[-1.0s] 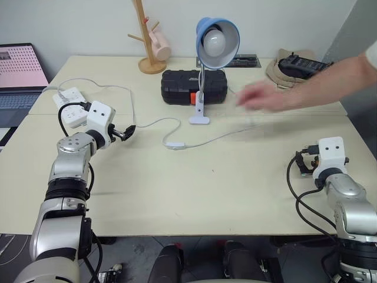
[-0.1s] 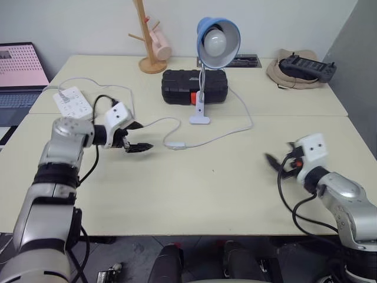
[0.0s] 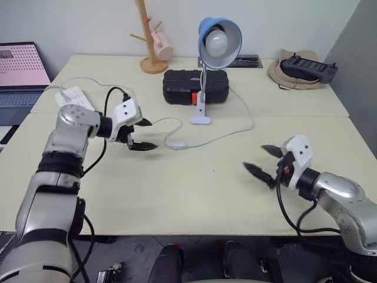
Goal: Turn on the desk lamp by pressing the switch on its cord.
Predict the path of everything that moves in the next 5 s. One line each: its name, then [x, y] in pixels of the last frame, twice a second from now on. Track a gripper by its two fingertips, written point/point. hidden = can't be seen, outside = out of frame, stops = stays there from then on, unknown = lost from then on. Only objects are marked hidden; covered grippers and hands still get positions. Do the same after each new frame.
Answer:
white inline cord switch: [176, 146] [176, 146] [176, 147] [187, 139] [221, 130] [221, 139] [223, 140] [219, 139] [215, 139] [201, 147] [194, 151]
left gripper: [158, 146]/[153, 124] [169, 160]/[171, 138] [171, 153]/[170, 144] [183, 146]/[180, 139] [218, 144]/[216, 141] [219, 153]/[217, 150] [220, 154]/[219, 152] [216, 153]/[214, 150] [212, 153]/[209, 149] [197, 155]/[194, 148] [188, 156]/[188, 146]
right gripper: [243, 163]/[262, 146] [227, 179]/[242, 159] [230, 184]/[246, 164] [229, 179]/[246, 161] [225, 144]/[232, 143] [223, 134]/[232, 134] [216, 136]/[223, 136] [221, 142]/[229, 141] [227, 148]/[234, 145] [230, 160]/[244, 149] [228, 180]/[245, 162]

